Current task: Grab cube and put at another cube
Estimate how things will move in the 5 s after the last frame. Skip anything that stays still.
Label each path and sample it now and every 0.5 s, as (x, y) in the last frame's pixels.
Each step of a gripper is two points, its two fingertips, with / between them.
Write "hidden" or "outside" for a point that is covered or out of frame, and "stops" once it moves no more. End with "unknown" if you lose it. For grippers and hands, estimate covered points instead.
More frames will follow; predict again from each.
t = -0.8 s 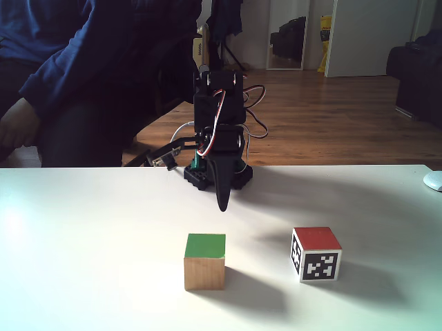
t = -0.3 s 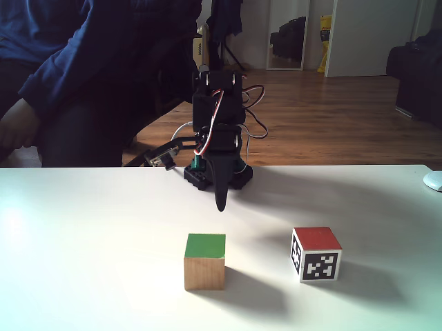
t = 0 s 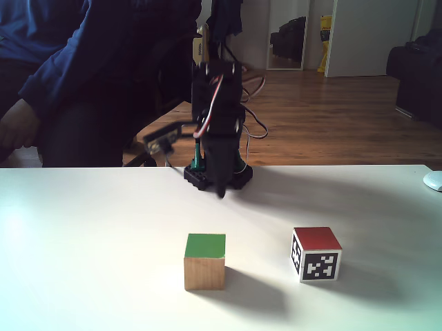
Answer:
wooden cube with green top: (205, 261) (205, 261) (205, 261) (205, 261) (205, 261) (205, 261) (205, 260) (205, 260) (221, 238) (265, 200) (305, 198)
gripper: (221, 198)/(221, 198) (218, 179)/(222, 171) (206, 181)/(206, 194) (206, 204)/(204, 235) (208, 227)/(204, 269) (212, 243)/(209, 289) (212, 248)/(210, 283) (204, 256)/(202, 278) (213, 237)/(212, 255) (267, 190)/(276, 199) (296, 196)/(309, 208)

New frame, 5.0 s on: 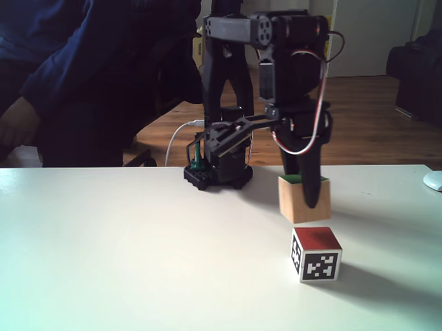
wooden cube with green top: (305, 198) (320, 208) (319, 213) (315, 217) stops
gripper: (296, 196)/(309, 208) (312, 204)/(326, 219) (311, 208)/(324, 224) (307, 211)/(320, 228) (308, 209)/(324, 233) (315, 193)/(337, 222) (298, 122)/(325, 120) (211, 152)/(211, 143) (214, 202)/(214, 202) (216, 211)/(216, 211) (221, 211)/(221, 211)

